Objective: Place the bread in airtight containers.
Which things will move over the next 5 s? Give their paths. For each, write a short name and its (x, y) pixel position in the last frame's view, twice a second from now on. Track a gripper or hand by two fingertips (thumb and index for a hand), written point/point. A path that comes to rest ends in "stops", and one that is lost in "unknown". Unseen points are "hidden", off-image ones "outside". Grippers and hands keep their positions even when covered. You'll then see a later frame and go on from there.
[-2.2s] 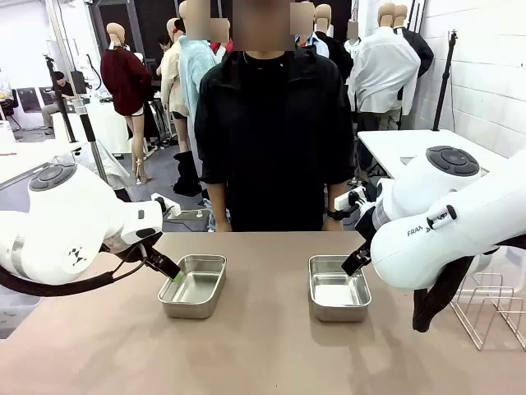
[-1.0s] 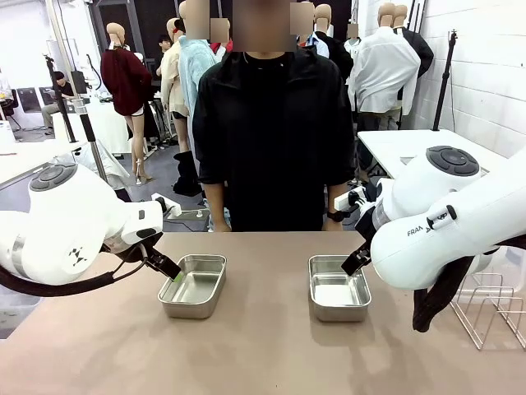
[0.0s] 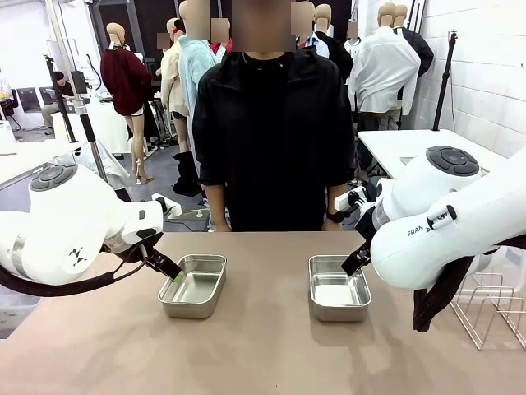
golden croissant: hidden hidden (445, 162) (445, 162) (442, 147) (439, 132) (362, 152) (312, 173) (305, 176) (296, 173) (290, 172)
golden croissant: hidden hidden hidden hidden hidden (429, 137) (325, 155) (261, 173) (253, 176) (245, 173) (240, 172)
perforated metal tray: (453, 171) hidden (453, 171) (453, 171) (444, 157) (434, 144) (340, 159) (287, 177) (278, 179) (269, 177) (264, 176)
metal tongs: hidden hidden (467, 179) (467, 179) (449, 165) (431, 151) (301, 158) (230, 171) (221, 173) (214, 170) (210, 169)
hand on the left: (229, 236)/(224, 245) (229, 236)/(224, 245) outside (353, 202)/(352, 213) (378, 180)/(375, 190) (403, 157)/(397, 167) (288, 156)/(281, 167) (223, 164)/(215, 173) (217, 165)/(209, 174) (210, 163)/(201, 173) (203, 163)/(195, 173)
hand on the right: (324, 235)/(330, 244) (323, 235)/(329, 244) (325, 227)/(331, 233) (370, 170)/(378, 170) (386, 152)/(393, 149) (402, 133)/(407, 129) (368, 147)/(376, 148) (347, 165)/(356, 170) (345, 167)/(352, 173) (337, 163)/(344, 171) (327, 162)/(335, 169)
robot's left gripper: (179, 280)/(153, 265) (175, 244)/(148, 233) (146, 210)/(120, 206) (149, 210)/(125, 205) (150, 209)/(125, 204) (150, 210)/(125, 204) (150, 210)/(125, 204) (150, 209)/(125, 204) (150, 210)/(125, 204) (150, 210)/(125, 204) (166, 222)/(138, 220)
robot's right gripper: (374, 254)/(347, 273) (392, 207)/(362, 219) (448, 180)/(421, 186) (441, 186)/(415, 195) (443, 185)/(417, 194) (443, 185)/(417, 194) (443, 185)/(417, 194) (443, 185)/(417, 194) (443, 185)/(417, 194) (443, 185)/(417, 194) (412, 183)/(381, 192)

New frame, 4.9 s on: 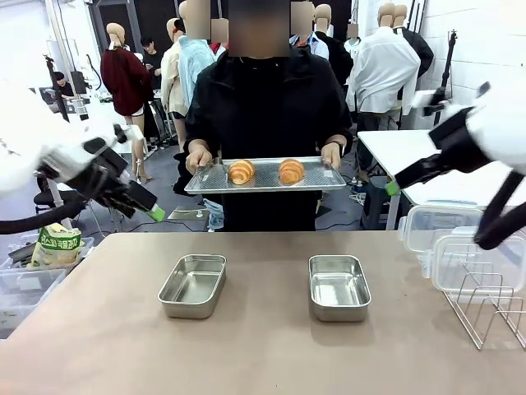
steel rectangular container: (192, 286) (192, 286) (192, 286) (192, 286) (192, 286) (192, 286) (192, 286) (192, 286) (188, 286) (186, 283) (186, 260)
steel rectangular container: (339, 288) (339, 288) (339, 288) (339, 288) (339, 288) (339, 288) (339, 288) (339, 288) (345, 288) (347, 282) (358, 252)
golden croissant: (291, 171) (288, 174) (288, 172) (288, 171) (287, 173) (287, 174) (288, 173) (298, 170) (302, 166) (298, 168) (295, 168)
golden croissant: (241, 172) (239, 174) (239, 174) (238, 173) (238, 175) (238, 175) (238, 174) (248, 170) (254, 167) (250, 169) (247, 169)
perforated metal tray: (265, 175) (263, 177) (263, 176) (262, 176) (261, 177) (261, 178) (262, 177) (273, 173) (279, 170) (274, 171) (270, 171)
metal tongs: (210, 169) (209, 171) (208, 170) (208, 170) (208, 171) (207, 172) (208, 171) (218, 168) (224, 165) (221, 165) (218, 166)
hand on the left: (203, 163)/(195, 173) (202, 165)/(194, 174) (202, 165)/(194, 174) (201, 165)/(193, 175) (201, 166)/(193, 175) (201, 167)/(192, 176) (201, 166)/(193, 176) (211, 162)/(203, 173) (218, 160)/(210, 170) (216, 160)/(207, 170) (213, 161)/(204, 171)
hand on the right: (327, 161)/(335, 169) (325, 165)/(333, 170) (324, 164)/(332, 169) (324, 163)/(332, 169) (324, 165)/(332, 170) (324, 165)/(332, 171) (325, 164)/(333, 170) (333, 161)/(340, 166) (339, 159)/(346, 165) (336, 160)/(343, 166) (333, 160)/(340, 167)
robot's left gripper: (159, 217)/(132, 213) (182, 246)/(151, 247) (172, 278)/(140, 276) (175, 281)/(144, 278) (176, 281)/(144, 278) (186, 282)/(155, 280) (188, 283)/(157, 281) (183, 285)/(162, 284) (174, 288)/(168, 287) (171, 288)/(169, 288) (167, 262)/(165, 262)
robot's right gripper: (424, 180)/(394, 190) (387, 221)/(354, 229) (386, 260)/(354, 268) (388, 275)/(354, 279) (389, 275)/(354, 278) (389, 278)/(350, 277) (387, 294)/(348, 292) (382, 285)/(358, 285) (369, 292)/(366, 292) (368, 291)/(366, 291) (381, 252)/(379, 252)

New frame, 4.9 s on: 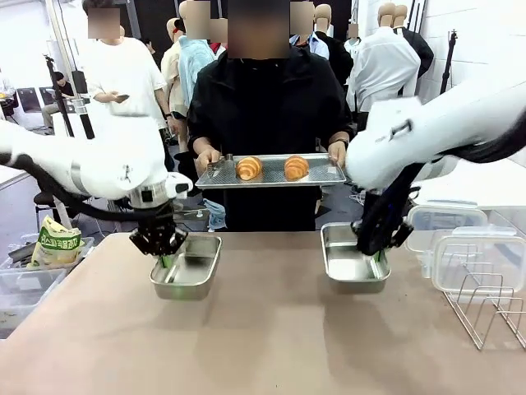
steel rectangular container: (186, 267) (189, 230) stops
steel rectangular container: (355, 258) (367, 225) (369, 236) (370, 230) stops
golden croissant: (296, 167) (292, 170) (294, 172) (293, 174) (290, 172) (293, 156) (319, 170) (361, 233) stops
golden croissant: (248, 168) (244, 171) (245, 174) (243, 176) (241, 175) (242, 179) (251, 184) (261, 189) (263, 184) (262, 181) (262, 175)
perforated metal tray: (271, 171) (267, 173) (269, 175) (269, 178) (267, 177) (269, 179) (278, 185) (288, 189) (288, 186) (288, 182) (288, 177)
metal tongs: (219, 165) (214, 168) (214, 170) (222, 162) (244, 139) (267, 139) (297, 151) (344, 188) (233, 154) (233, 165) (230, 158)
hand on the left: (214, 160)/(205, 170) (208, 163)/(201, 173) (207, 165)/(200, 174) (216, 159)/(211, 168) (244, 138)/(239, 149) (264, 135)/(259, 143) (293, 134)/(287, 144) (340, 156)/(332, 175) (233, 146)/(222, 164) (239, 157)/(225, 174) (235, 151)/(223, 169)
hand on the right: (334, 160)/(341, 166) (330, 161)/(338, 168) (330, 163)/(339, 169) (329, 164)/(337, 170) (325, 164)/(334, 169) (326, 163)/(334, 169) (332, 164)/(340, 169) (339, 166)/(347, 171) (345, 168)/(353, 173) (353, 167)/(361, 173) (350, 165)/(358, 170)
robot's left gripper: (168, 271)/(167, 271) (168, 234)/(167, 234) stops
robot's right gripper: (377, 264)/(375, 264) (390, 227)/(388, 227) (391, 237)/(389, 237) (391, 232)/(389, 232) stops

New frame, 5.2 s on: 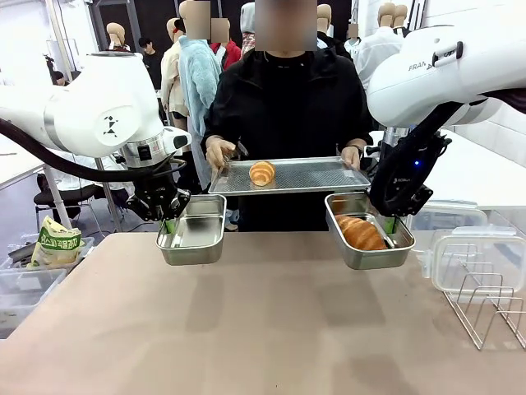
steel rectangular container: (370, 230) (370, 230) (370, 230) (370, 230) (370, 230) (370, 234) (370, 254) (360, 284) (356, 284) (357, 292) (357, 294)
golden croissant: (360, 233) (360, 233) (360, 233) (360, 233) (360, 233) (360, 236) (361, 256) (352, 286) (349, 287) (349, 294) (348, 295)
golden croissant: (261, 173) (251, 174) (248, 175) (246, 176) (244, 176) (243, 176) stops
perforated metal tray: (288, 175) (278, 177) (274, 178) (272, 178) (271, 178) (269, 178) stops
metal tongs: (229, 156) (218, 154) (213, 156) (210, 157) (208, 157) stops
hand on the left: (233, 148)/(222, 167) (220, 149)/(212, 168) (216, 150)/(208, 169) (213, 150)/(205, 170) (211, 150)/(203, 170) stops
hand on the right: (348, 164)/(357, 170) (337, 164)/(345, 169) (333, 163)/(341, 168) (330, 163)/(338, 168) (328, 163)/(337, 168) stops
robot's right gripper: (391, 232)/(389, 232) (391, 232)/(389, 232) (391, 232)/(389, 232) (391, 232)/(389, 232) (391, 232)/(389, 232) (391, 232)/(389, 232) (393, 256)/(391, 256) (380, 289)/(378, 289) (376, 286)/(374, 286) (379, 294)/(376, 294) (389, 287)/(366, 287)

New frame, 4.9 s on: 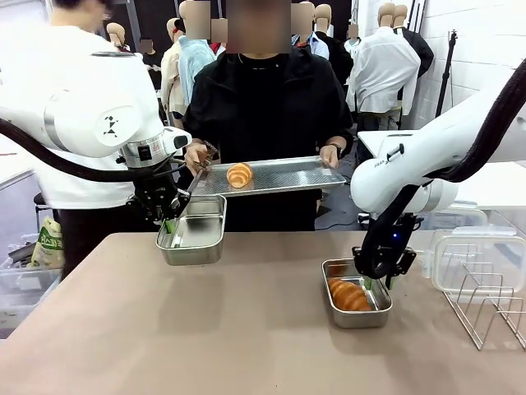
golden croissant: (239, 175) (238, 174) (238, 175) (239, 180) (240, 185) (241, 189) (246, 193) (244, 193) (214, 187) (206, 208) (198, 230)
perforated metal tray: (266, 177) (265, 176) (265, 177) (265, 181) (266, 185) (268, 188) (274, 191) (278, 194) (277, 188) (281, 187) (284, 187)
metal tongs: (205, 157) (203, 156) (203, 158) (209, 158) (214, 158) (223, 159) (235, 163) (236, 165) (214, 153) (225, 163) (236, 173)
hand on the left: (207, 151)/(200, 170) (205, 150)/(198, 169) (205, 151)/(198, 170) (213, 150)/(201, 166) (221, 150)/(204, 161) (231, 150)/(212, 159) (243, 154)/(225, 162) (241, 155)/(225, 164) (225, 140)/(204, 145) (232, 152)/(214, 161) (238, 163)/(224, 177)
hand on the right: (325, 163)/(334, 168) (325, 162)/(333, 167) (324, 163)/(332, 168) (324, 164)/(332, 169) (324, 165)/(332, 170) (325, 166)/(333, 171) (327, 167)/(335, 172) (330, 167)/(339, 173) (332, 168)/(340, 173) (338, 170)/(347, 176) (345, 173)/(353, 178)
robot's right gripper: (386, 290)/(368, 289) (399, 283)/(362, 282) (400, 286)/(362, 286) (400, 285)/(362, 285) (400, 285)/(362, 285) (400, 284)/(363, 284) (402, 275)/(365, 277) (426, 220)/(386, 223) (424, 214)/(384, 216) (427, 209)/(386, 211) (427, 209)/(386, 211)

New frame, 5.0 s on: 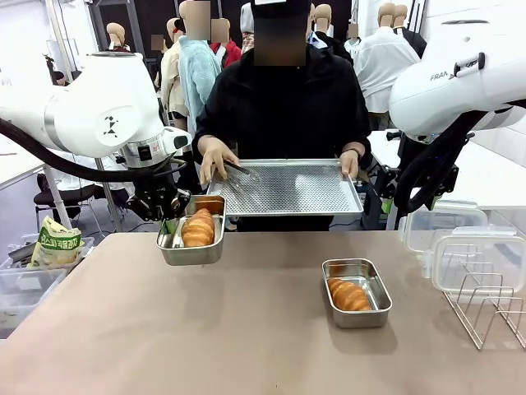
steel rectangular container: (192, 230) (193, 236) (194, 243) (195, 250) (199, 265) (203, 280) (202, 291) stops
golden croissant: (198, 230) (199, 236) (200, 242) (201, 249) (204, 264) (208, 279) (208, 290) stops
perforated metal tray: (284, 187) (278, 181) (272, 175) (266, 170) stops
metal tongs: (236, 173) (234, 169) (233, 165) (232, 160) stops
hand on the left: (238, 163)/(224, 177) (229, 162)/(217, 174) (220, 160)/(210, 170) (211, 159)/(203, 167) (209, 160)/(200, 168) (207, 160)/(198, 169) stops
hand on the right: (345, 173)/(353, 178) (341, 169)/(349, 175) (337, 166)/(345, 172) (333, 162)/(341, 170) stops
robot's left gripper: (171, 232)/(170, 232) (171, 232)/(170, 232) (171, 232)/(170, 232) (175, 250)/(173, 250) (187, 282)/(185, 282) (189, 283)/(188, 283) (185, 291)/(183, 291) (187, 291)/(172, 292) (194, 285)/(163, 288) stops

